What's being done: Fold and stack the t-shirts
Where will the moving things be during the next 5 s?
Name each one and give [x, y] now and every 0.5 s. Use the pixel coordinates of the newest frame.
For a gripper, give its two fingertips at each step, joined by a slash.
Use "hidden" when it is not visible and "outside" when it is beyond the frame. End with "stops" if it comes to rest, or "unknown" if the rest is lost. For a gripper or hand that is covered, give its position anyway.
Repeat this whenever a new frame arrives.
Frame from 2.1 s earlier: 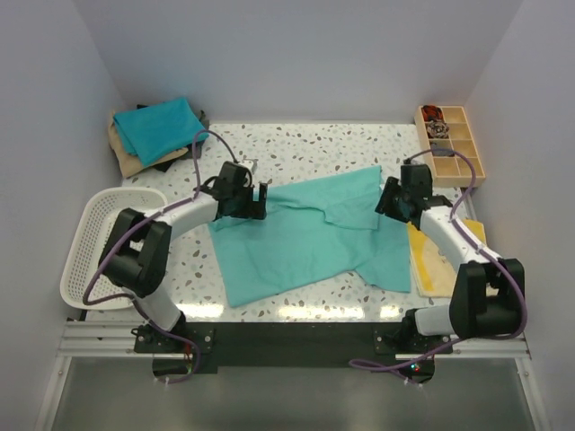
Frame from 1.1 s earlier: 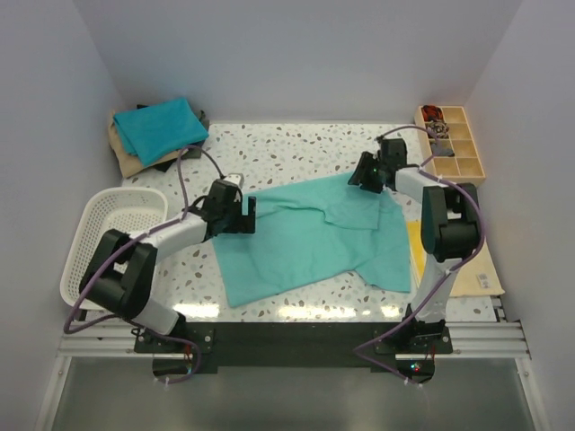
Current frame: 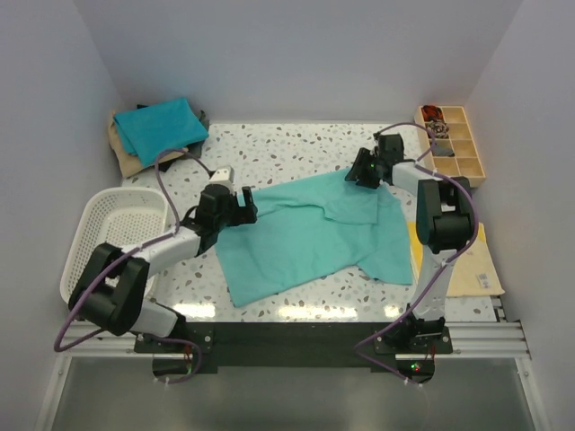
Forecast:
mint green t-shirt: [310, 232] [310, 231] [311, 231] [310, 227] [305, 214] stops
robot's left gripper: [229, 210]/[256, 209] [223, 224]/[250, 221] [222, 228]/[249, 226] [221, 219]/[248, 216] [223, 182]/[248, 182] [215, 168]/[244, 168] [219, 236]/[247, 232] [217, 260]/[244, 253] [213, 261]/[240, 254] [203, 254]/[231, 242] [202, 259]/[229, 247]
robot's right gripper: [346, 179]/[356, 183] [346, 179]/[356, 183] [345, 177]/[356, 181] [346, 175]/[357, 179] [350, 175]/[361, 179] [358, 164]/[372, 168] [349, 217]/[365, 219] [340, 262]/[357, 258] [337, 269]/[354, 262] [345, 265]/[345, 264] [343, 264]/[344, 264]

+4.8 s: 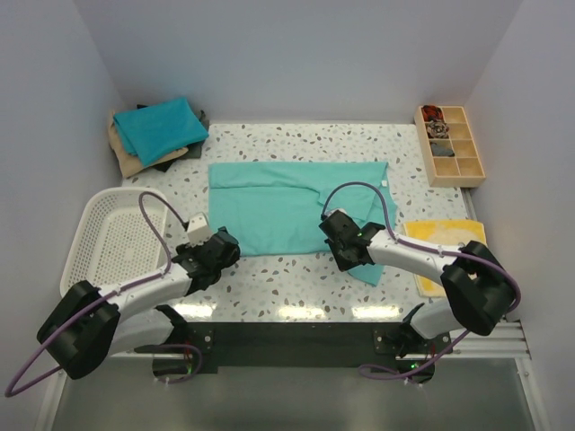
mint green t-shirt: [305, 213] [305, 213] [305, 213] [304, 212] [304, 212] [304, 212] [304, 212] [303, 210] [302, 209] [302, 206] [301, 201]
robot's left gripper: [200, 261]/[228, 249] [214, 250]/[227, 245] [217, 243]/[221, 241] [212, 245]/[224, 241] [204, 257]/[224, 247] [209, 257]/[218, 253] [214, 253]/[214, 253] [213, 248]/[213, 248] [202, 240]/[202, 240] [208, 227]/[208, 227] [210, 207]/[210, 207]
robot's right gripper: [344, 264]/[345, 264] [343, 264]/[343, 264] [343, 263]/[343, 263] [343, 257]/[343, 257] [343, 257]/[343, 257] [343, 258]/[343, 258] [343, 258]/[343, 258] [345, 248]/[346, 248] [350, 248]/[351, 248] [353, 237]/[353, 237] [352, 216]/[352, 215]

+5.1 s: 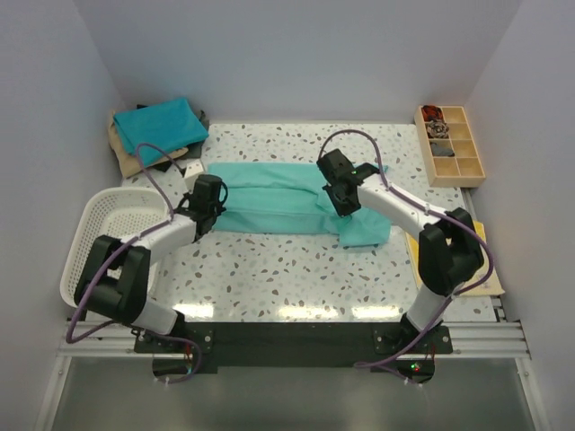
robot's left gripper: [211, 204]/[211, 204] [215, 205]/[215, 205] [197, 213]/[223, 205] [202, 197]/[230, 188] [222, 207]/[250, 201] stops
robot's right gripper: [349, 212]/[349, 212] [346, 201]/[347, 200] [346, 193]/[365, 186] [356, 195]/[378, 191] [348, 230]/[364, 228] [345, 216]/[360, 214] [358, 197]/[374, 197] [369, 180]/[388, 181] [346, 186]/[365, 186] [345, 200]/[364, 199] [333, 193]/[351, 192]

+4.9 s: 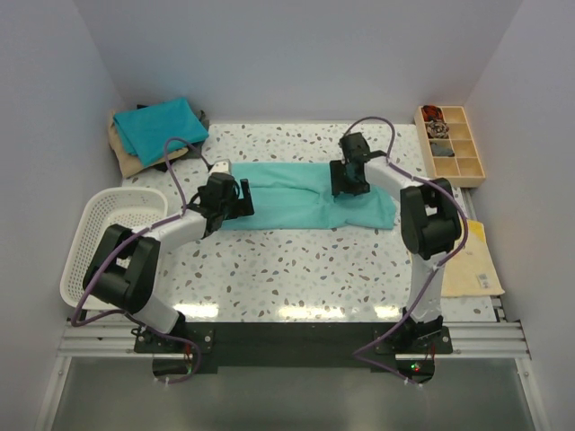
mint green t-shirt: [301, 197] [301, 197] [301, 197] [301, 197] [301, 194] [301, 193] [301, 192] [303, 195] [300, 212] [292, 227] [290, 229]
robot's left gripper: [222, 209]/[250, 205] [222, 209]/[250, 205] [227, 200]/[255, 196] [227, 212]/[254, 209] [225, 208]/[252, 208] [229, 203]/[256, 203] [241, 193]/[267, 193] [251, 196]/[276, 196] [272, 248]/[297, 251] [280, 268]/[304, 277] [261, 192]/[289, 197]
robot's right gripper: [335, 195]/[354, 194] [320, 184]/[338, 183] [344, 187]/[365, 186] [359, 221]/[381, 221] [373, 218]/[394, 221] [372, 205]/[395, 208] [351, 197]/[372, 201] [349, 191]/[369, 195] [335, 170]/[355, 171] [301, 164]/[319, 164] [320, 145]/[338, 144]

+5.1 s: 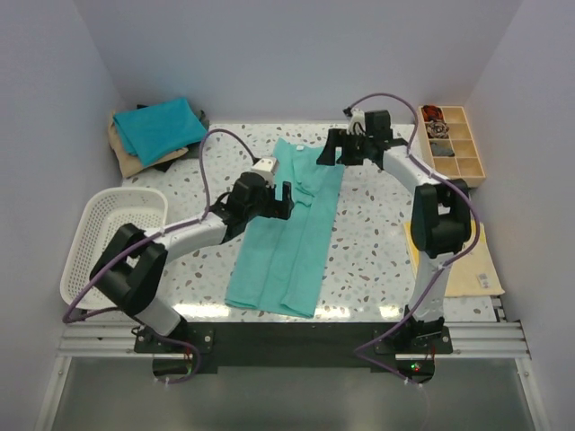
mint green t-shirt: [290, 229] [290, 229] [290, 227] [287, 224] [283, 222] stops
robot's left gripper: [266, 198]/[293, 204] [294, 176]/[317, 184] [298, 163]/[317, 168] [287, 149]/[306, 151] [265, 148]/[285, 147] [267, 143]/[291, 145] [235, 245]/[261, 242] [233, 287]/[259, 280] [237, 296]/[263, 289] [241, 298]/[262, 293] [249, 299]/[249, 299]
robot's right gripper: [318, 162]/[336, 161] [334, 185]/[357, 186] [344, 186]/[368, 185] [331, 219]/[354, 216] [329, 223]/[351, 220] [327, 240]/[349, 240] [330, 263]/[348, 265] [332, 288]/[348, 292] [325, 289]/[340, 293] [316, 288]/[325, 290] [319, 288]/[319, 288]

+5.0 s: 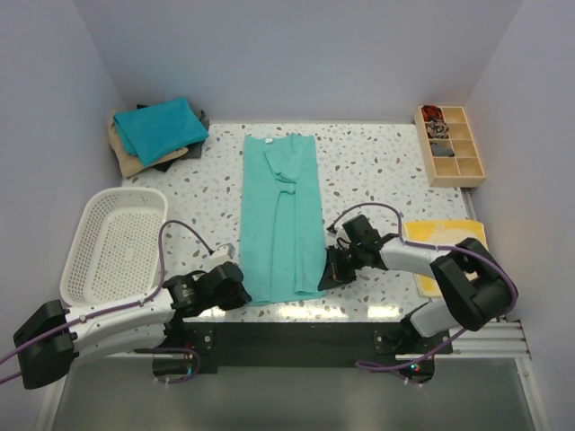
mint green t-shirt: [282, 219] [282, 210] [282, 195] [284, 191] [284, 190] [284, 190] [285, 190] [287, 188] [289, 186] [287, 187] [282, 189]
robot's left gripper: [249, 299]/[249, 299] [255, 277]/[255, 277] [248, 235]/[248, 235] [253, 217]/[253, 217] [236, 200]/[262, 198] [256, 199]/[280, 201] [261, 213]/[284, 214] [253, 213]/[276, 214] [252, 208]/[276, 209] [244, 210]/[269, 211] [237, 201]/[266, 200]
robot's right gripper: [319, 288]/[319, 288] [310, 262]/[310, 262] [302, 228]/[302, 228] [311, 209]/[311, 209] [316, 199]/[327, 198] [301, 194]/[313, 193] [296, 209]/[308, 208] [309, 205]/[322, 204] [313, 204]/[326, 203] [327, 202]/[341, 201] [324, 222]/[339, 221]

